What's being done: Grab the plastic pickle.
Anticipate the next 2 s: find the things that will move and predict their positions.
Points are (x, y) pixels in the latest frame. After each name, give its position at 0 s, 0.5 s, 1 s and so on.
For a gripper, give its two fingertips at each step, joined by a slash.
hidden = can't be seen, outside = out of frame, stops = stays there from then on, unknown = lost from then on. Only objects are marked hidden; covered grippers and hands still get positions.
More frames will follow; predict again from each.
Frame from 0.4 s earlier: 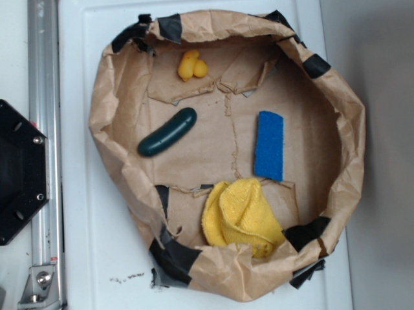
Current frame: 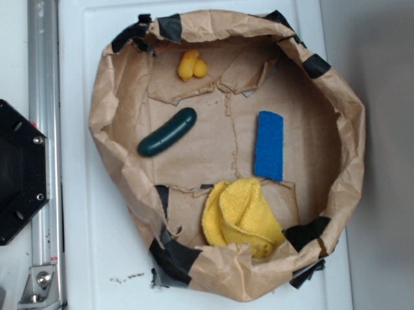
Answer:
black robot gripper: outside (112, 110)/(169, 104) (138, 118)/(191, 114) (153, 129)/(184, 128) (157, 127)/(186, 127)

